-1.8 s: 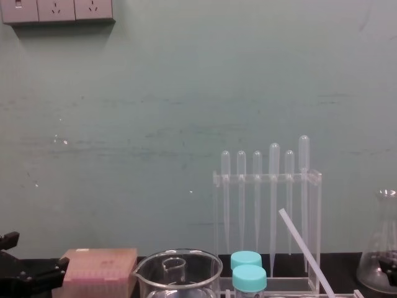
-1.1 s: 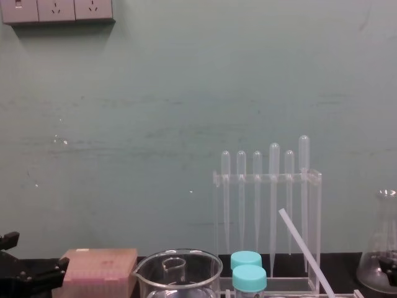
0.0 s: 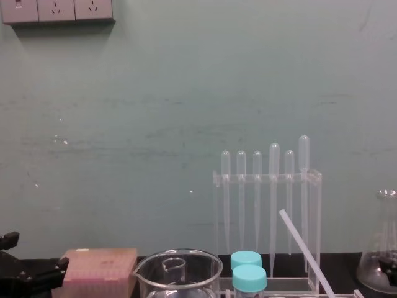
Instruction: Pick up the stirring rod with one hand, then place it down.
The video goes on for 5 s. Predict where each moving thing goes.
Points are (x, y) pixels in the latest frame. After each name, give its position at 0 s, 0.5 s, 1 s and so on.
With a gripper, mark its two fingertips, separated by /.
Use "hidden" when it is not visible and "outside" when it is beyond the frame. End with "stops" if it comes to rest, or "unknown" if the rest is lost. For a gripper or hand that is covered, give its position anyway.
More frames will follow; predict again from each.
white stirring rod: (325, 282) (325, 282) (325, 282) (325, 282) (325, 282) (325, 282) (326, 283) (326, 283) (327, 283) (329, 281) (330, 262)
right gripper: (381, 262)/(396, 239) (372, 230)/(396, 206) (364, 197)/(396, 173) (323, 195)/(359, 169) (288, 220)/(321, 203) (279, 247)/(308, 237) (280, 257)/(304, 247) (284, 255)/(302, 248) (289, 253)/(299, 248) (292, 250)/(299, 246) (294, 229)/(300, 226)

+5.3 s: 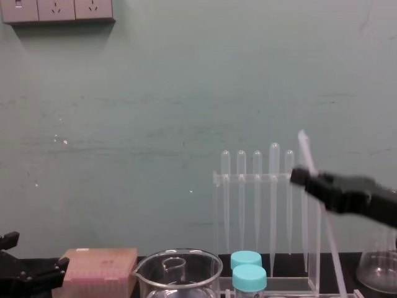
white stirring rod: (326, 215) (345, 161) (352, 181) (352, 178) (352, 177) (352, 176) (352, 176) (352, 176) (352, 176) (352, 176) (350, 185)
right gripper: (293, 176)/(298, 173) (319, 122)/(327, 116) (326, 142)/(335, 135) (326, 139)/(335, 133) (326, 138)/(335, 131) (326, 137)/(335, 131) (326, 137)/(335, 131) (326, 137)/(335, 131) (326, 137)/(335, 131) (326, 137)/(335, 131) (322, 145)/(330, 139)

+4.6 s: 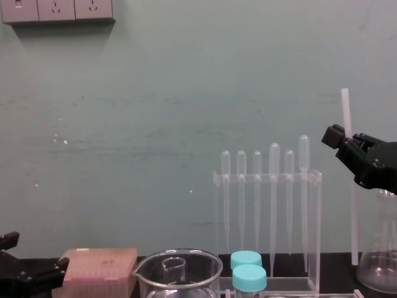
white stirring rod: (352, 176) (350, 187) (348, 198) (340, 215) (329, 240) (322, 260) (320, 268) (319, 276) (323, 283) stops
right gripper: (326, 137)/(335, 131) (321, 147)/(329, 141) (315, 157)/(324, 151) (306, 175)/(314, 169) (294, 201)/(301, 197) (286, 224)/(293, 220) (284, 234)/(290, 229) (281, 244)/(288, 239) (274, 249)/(286, 238) (269, 234)/(291, 217) (293, 180)/(327, 162)

